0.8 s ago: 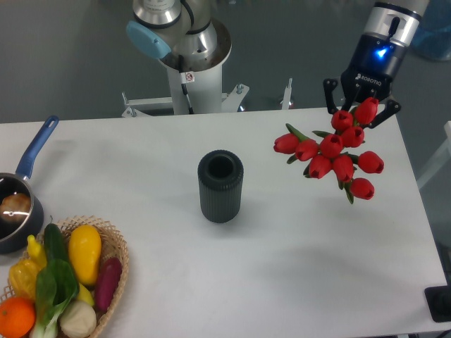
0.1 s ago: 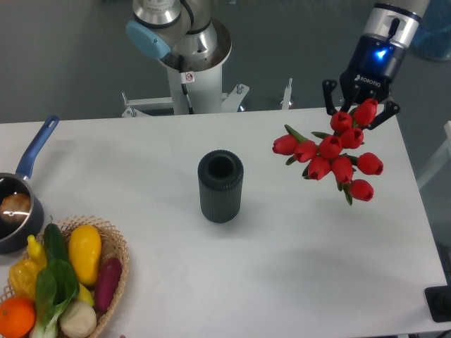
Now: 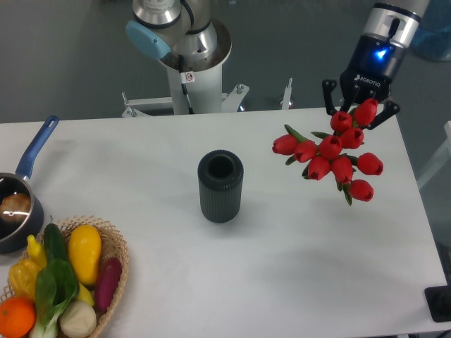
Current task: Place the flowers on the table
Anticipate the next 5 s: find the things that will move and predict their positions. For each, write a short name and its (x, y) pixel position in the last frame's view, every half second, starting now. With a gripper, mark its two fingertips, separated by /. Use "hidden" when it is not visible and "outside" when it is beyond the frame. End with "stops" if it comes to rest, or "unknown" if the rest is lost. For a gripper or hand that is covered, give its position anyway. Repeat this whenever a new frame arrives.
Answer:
red tulip bouquet: (333, 151) (347, 151) (360, 153) (359, 166) (350, 180) (335, 192) (326, 199) (321, 200) (309, 209) (304, 212) (304, 212)
gripper: (345, 148)/(332, 142) (351, 144)/(337, 139) (363, 143)/(349, 140) (362, 152)/(349, 149) (359, 163)/(347, 161) (341, 179)/(329, 175) (338, 179)/(326, 176) (334, 180)/(321, 177) (327, 186)/(312, 182) (333, 189)/(308, 182) (355, 181)/(314, 171)

